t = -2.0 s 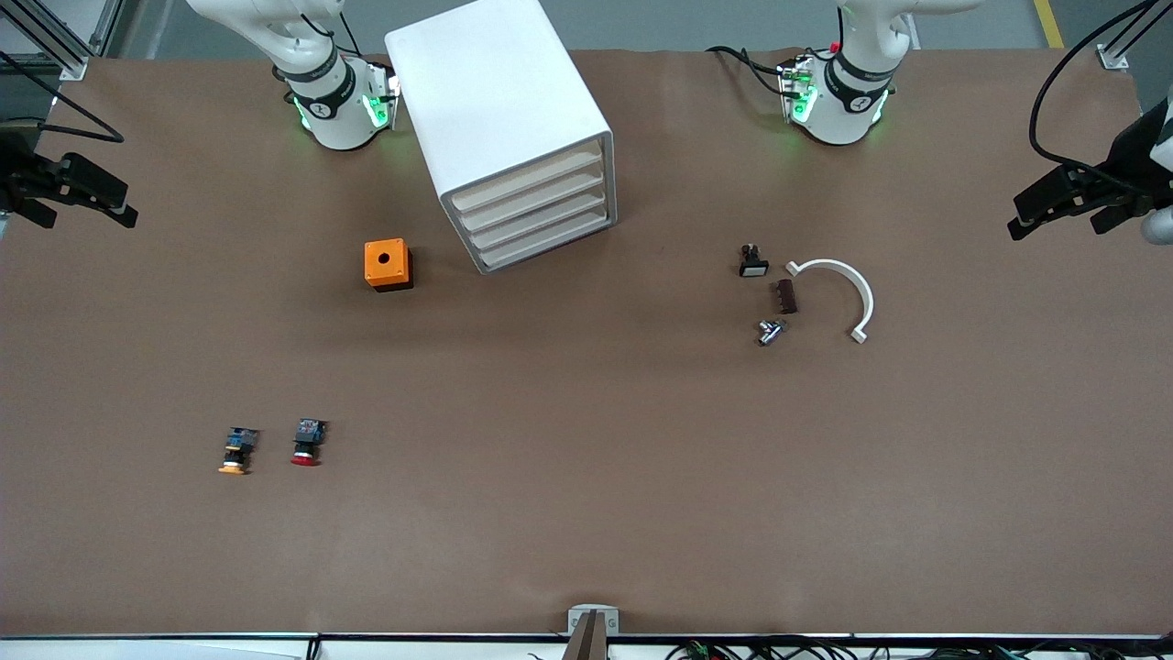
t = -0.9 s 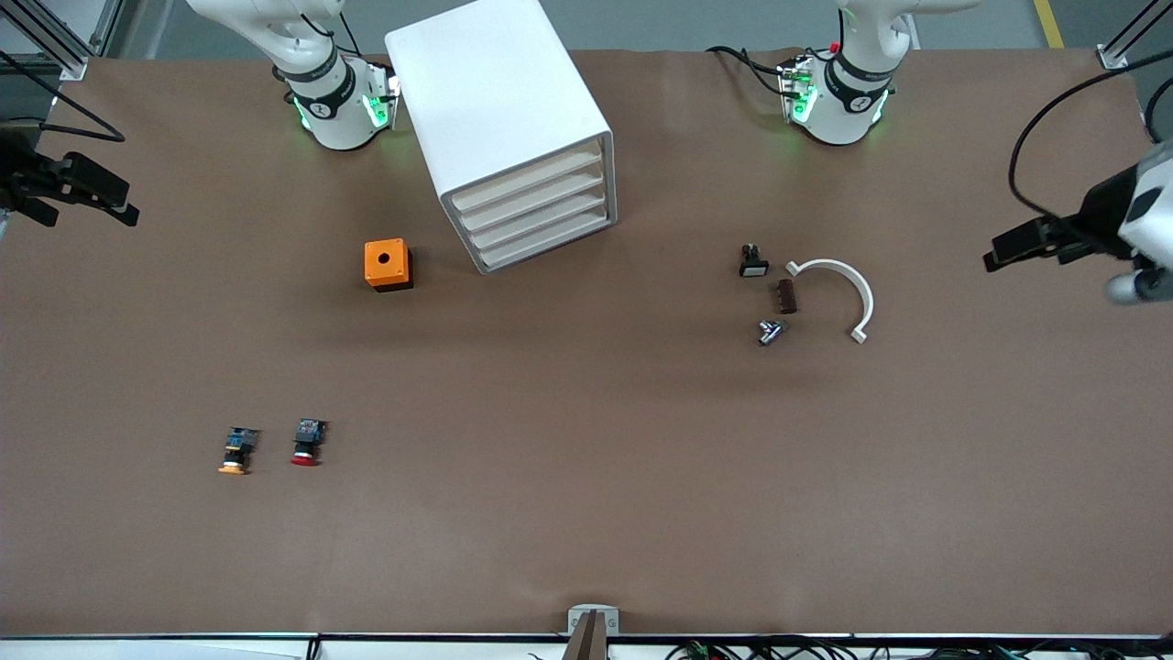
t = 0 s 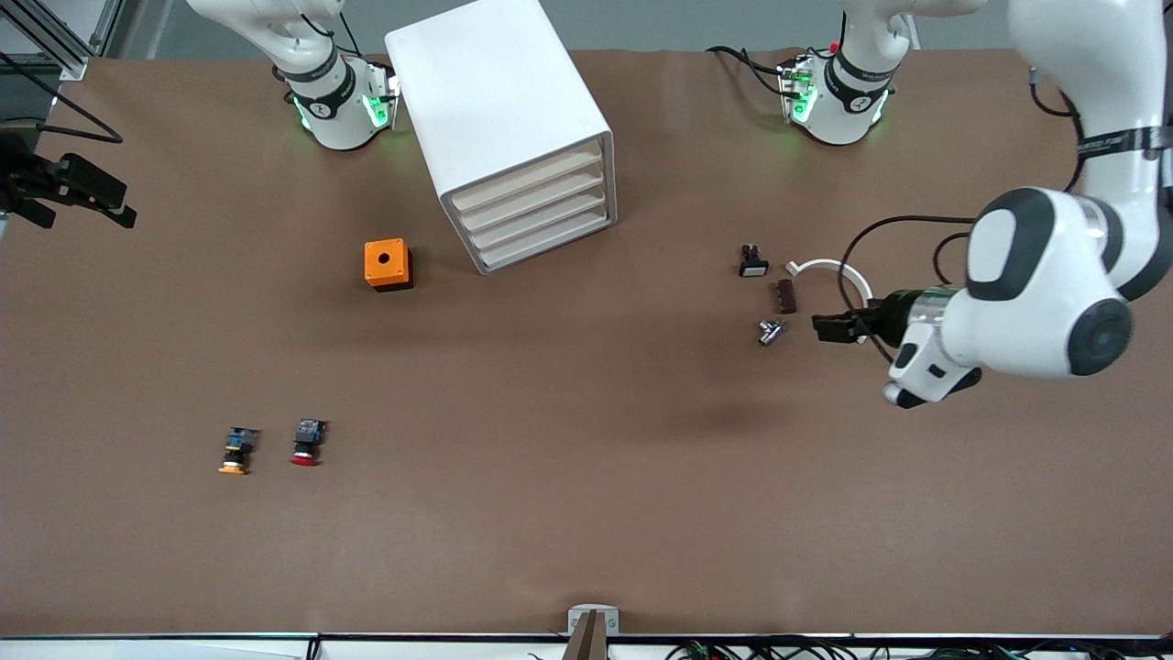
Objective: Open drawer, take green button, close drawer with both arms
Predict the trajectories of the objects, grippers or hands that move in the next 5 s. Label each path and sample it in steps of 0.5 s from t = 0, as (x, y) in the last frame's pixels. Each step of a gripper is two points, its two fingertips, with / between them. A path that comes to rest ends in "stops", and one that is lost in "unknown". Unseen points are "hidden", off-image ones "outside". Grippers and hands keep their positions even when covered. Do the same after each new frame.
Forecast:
robot's left gripper: (816, 322)/(866, 306) (734, 320)/(778, 287) (681, 311)/(713, 268) (644, 311)/(660, 261) (604, 293)/(608, 247) (597, 279)/(595, 242) (582, 249)/(580, 222) (577, 224)/(575, 204) (572, 200)/(571, 186) (572, 192)/(572, 188) (577, 199)/(577, 197)
robot's right gripper: (56, 221)/(131, 221) (54, 222)/(129, 222) (52, 222)/(127, 222) (75, 246)/(146, 246) (100, 287)/(167, 289) (107, 302)/(172, 305) (111, 300)/(174, 308) (133, 297)/(194, 308) (139, 296)/(198, 307) (163, 290)/(219, 310) (232, 281)/(285, 309)

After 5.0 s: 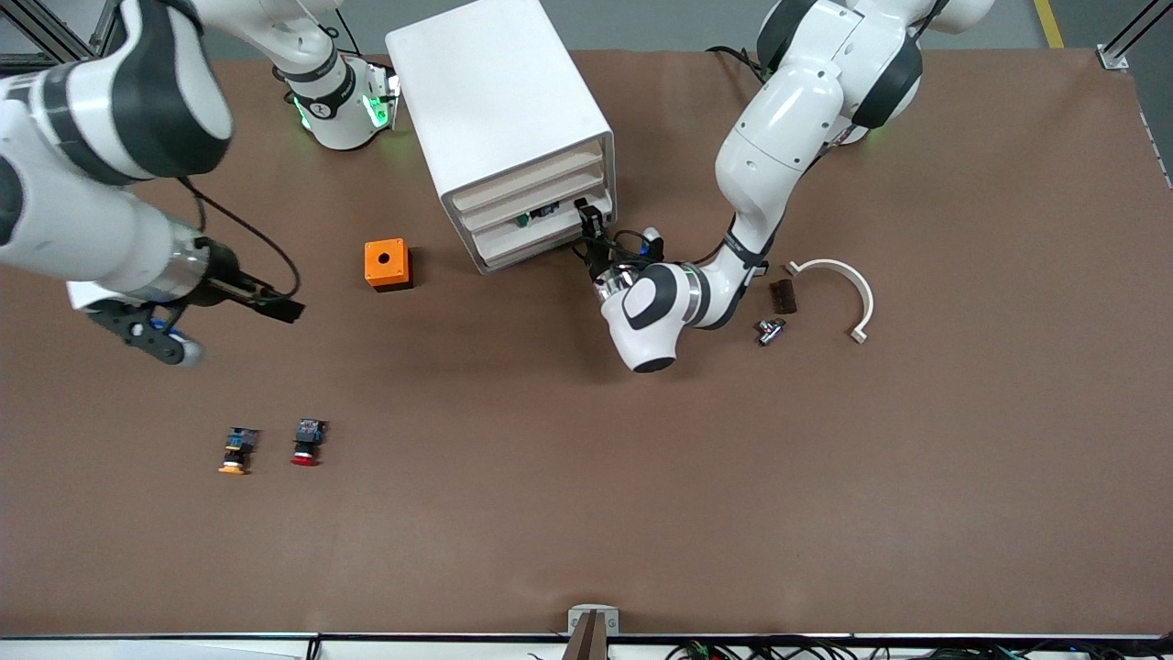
white drawer: (519, 182) (529, 203) (544, 233) stops
green push button: (539, 213) (550, 234) (564, 265) (566, 271) (566, 271) (566, 271) (566, 271) (565, 273) (492, 325) (383, 386) (363, 407)
robot's left gripper: (578, 201)/(578, 199) (591, 229)/(591, 226) (610, 261)/(610, 257) (615, 286)/(615, 270) (620, 335)/(635, 294) (638, 375)/(660, 329) (644, 401)/(676, 361) (641, 417)/(682, 386) (628, 412)/(672, 385) (609, 384)/(652, 358) (581, 356)/(626, 334)
robot's right gripper: (241, 281)/(294, 309) (378, 280)/(425, 312) (474, 267)/(514, 301) (523, 260)/(561, 293) (537, 251)/(572, 284) (549, 253)/(582, 287) (560, 255)/(582, 277) (557, 263)/(572, 278) (480, 316)/(502, 326) (365, 391)/(389, 392) (349, 412)/(371, 411)

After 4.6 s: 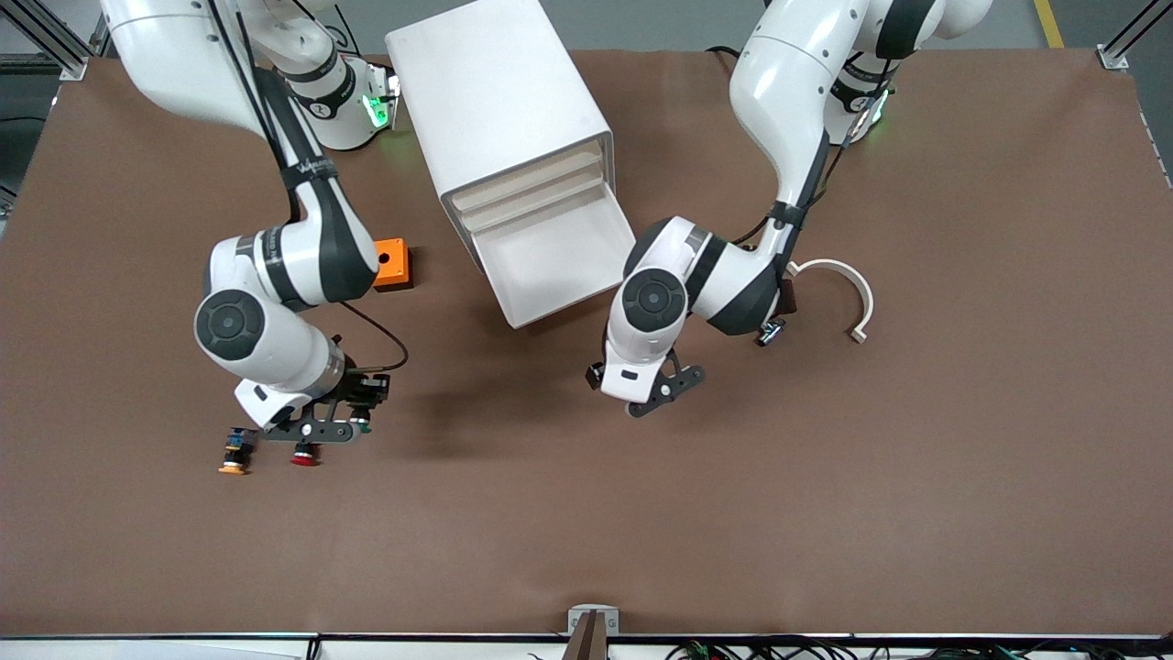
white drawer: (546, 240) (546, 240) (546, 240) (544, 236) (534, 215) (523, 191) (515, 174) stops
green push button: (361, 398) (364, 409) (366, 420) (366, 428) stops
robot's left gripper: (604, 378)/(647, 353) (577, 352)/(622, 331) (568, 341)/(613, 321) (551, 321)/(596, 303) (532, 296)/(576, 279) (520, 277)/(562, 258) (508, 260)/(548, 238) (504, 256)/(543, 232) (514, 280)/(553, 255) (546, 284)/(595, 259) (712, 240)/(775, 224)
robot's right gripper: (352, 398)/(376, 398) (350, 413)/(372, 413) (351, 421)/(373, 421) (354, 426)/(375, 426) (336, 436)/(383, 436) (297, 435)/(349, 432) (201, 388)/(259, 386) (148, 329)/(212, 326) (126, 313)/(192, 312) (103, 309)/(172, 310) (72, 284)/(142, 286)

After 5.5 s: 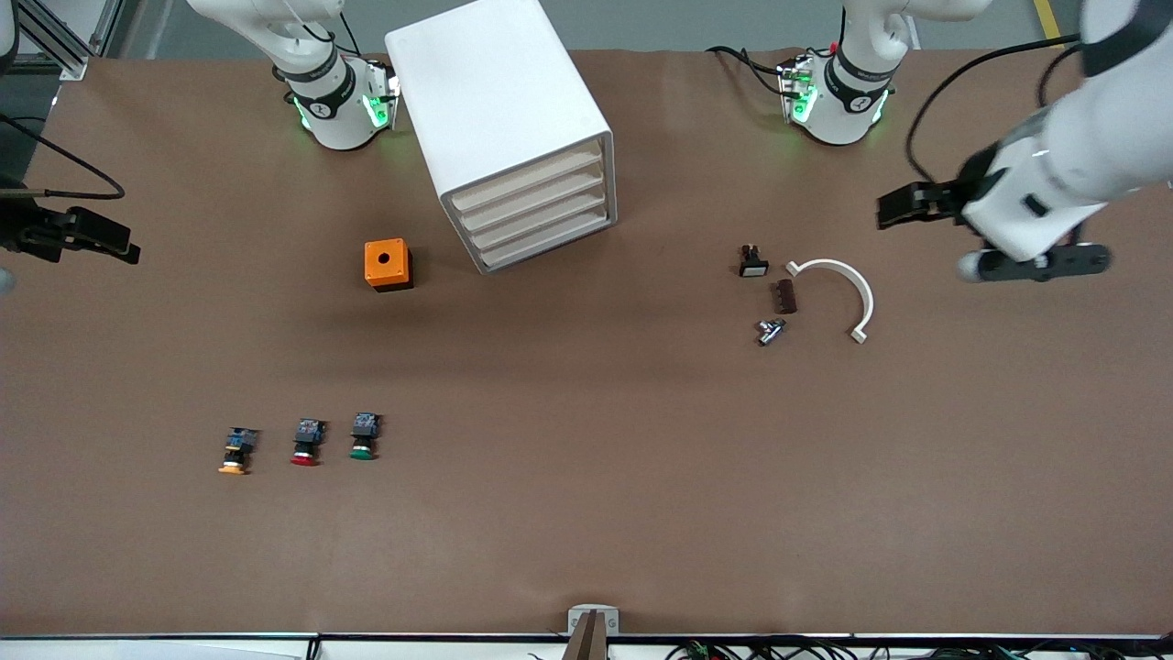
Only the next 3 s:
robot's left gripper: (882, 222)/(952, 218) (938, 209)/(1007, 206) (991, 191)/(1063, 189) (1029, 187)/(1107, 189) (1052, 193)/(1137, 196) (1035, 199)/(1119, 200) (1031, 195)/(1115, 197)
robot's right gripper: (62, 255)/(135, 256) (64, 259)/(138, 256) (56, 251)/(130, 247) (56, 238)/(131, 236) (52, 228)/(128, 226) (60, 222)/(132, 223) (55, 218)/(129, 219)

